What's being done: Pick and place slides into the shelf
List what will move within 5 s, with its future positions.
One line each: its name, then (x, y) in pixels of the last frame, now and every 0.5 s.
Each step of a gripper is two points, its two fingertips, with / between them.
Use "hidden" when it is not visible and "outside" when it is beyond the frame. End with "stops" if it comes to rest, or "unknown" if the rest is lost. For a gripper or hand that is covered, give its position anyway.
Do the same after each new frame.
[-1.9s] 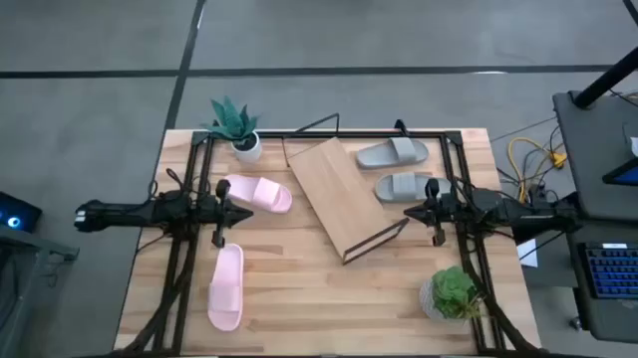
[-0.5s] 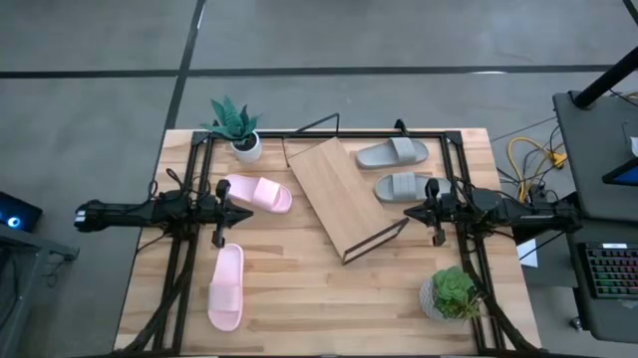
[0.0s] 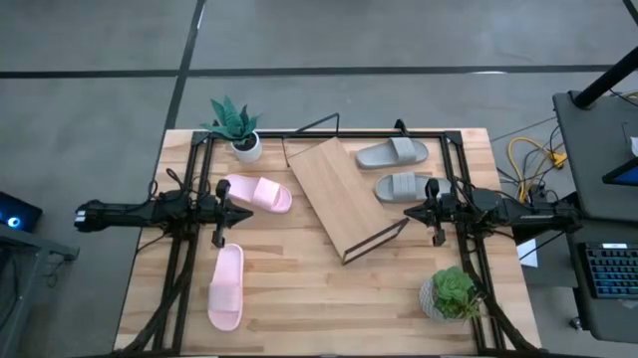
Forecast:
robot's left gripper: (253, 215)/(253, 215) (253, 215)/(253, 215) (253, 215)/(253, 215) (253, 215)/(253, 215) (253, 215)/(253, 215) (253, 215)/(253, 215) (253, 215)/(253, 215) (253, 215)/(253, 215) (253, 214)/(253, 214) (253, 205)/(253, 207) (251, 199)/(252, 209)
robot's right gripper: (404, 212)/(404, 212) (404, 212)/(404, 212) (404, 212)/(404, 212) (404, 212)/(404, 212) (404, 212)/(404, 212) (404, 212)/(404, 212) (404, 212)/(404, 212) (404, 212)/(404, 212) (407, 207)/(407, 207) (416, 182)/(418, 176) (433, 165)/(437, 161)

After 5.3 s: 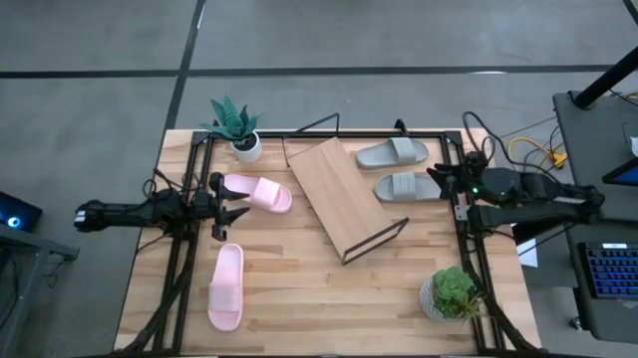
gray slide sandal: (412, 187) (412, 187) (412, 187) (412, 187) (412, 187) (412, 187) (412, 187) (412, 187) (412, 187) (415, 176) (405, 162)
robot's right gripper: (427, 169)/(434, 165) (434, 178)/(442, 177) (422, 185)/(431, 184) (412, 180)/(422, 179) (411, 183)/(422, 181) (408, 183)/(418, 182) (402, 183)/(412, 182) (404, 183)/(408, 183) (406, 181)/(406, 181) (408, 174)/(408, 174) (404, 155)/(404, 155)

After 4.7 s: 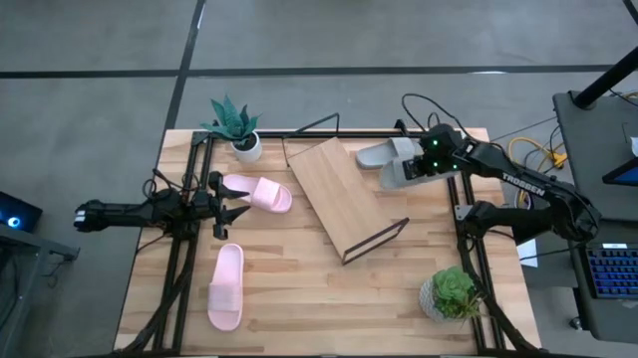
gray slide sandal: (417, 172) (397, 156) (365, 148) (347, 151) (334, 154) (323, 156) (321, 158) (318, 159) stops
robot's right gripper: (408, 167)/(408, 167) (395, 150)/(396, 150) (361, 146)/(361, 146) (329, 150)/(329, 150) (320, 153)/(320, 153) (318, 153)/(318, 153) (312, 153)/(312, 153) (311, 154)/(312, 154) (312, 154)/(316, 152) (316, 151)/(321, 146) (320, 163)/(325, 159)

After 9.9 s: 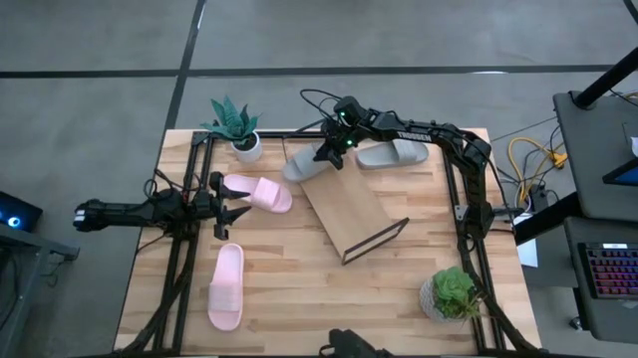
robot's right gripper: (313, 159)/(314, 157) (315, 162)/(316, 157) (318, 163)/(319, 156) (332, 178)/(332, 173) (337, 179)/(337, 179) (338, 176)/(338, 176) (333, 169)/(333, 169) (334, 166)/(334, 166) (321, 185)/(321, 185) (316, 186)/(316, 186) (310, 178)/(310, 178)

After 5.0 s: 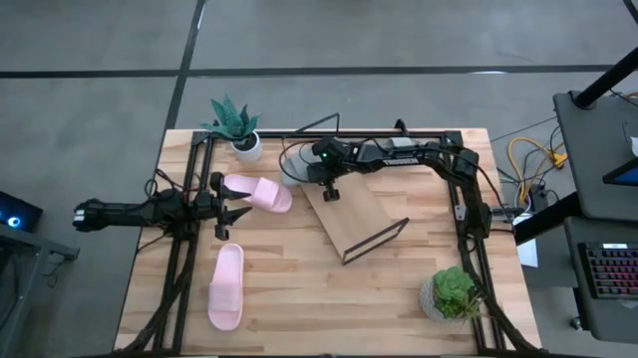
robot's right gripper: (310, 178)/(310, 178) (310, 175)/(310, 175) (319, 172)/(319, 169) (347, 150)/(351, 142) (378, 144)/(382, 140) (391, 149)/(395, 144) (395, 149)/(398, 145) (398, 147)/(402, 142) (400, 149)/(405, 141) (407, 144)/(407, 143) (394, 131)/(394, 131)

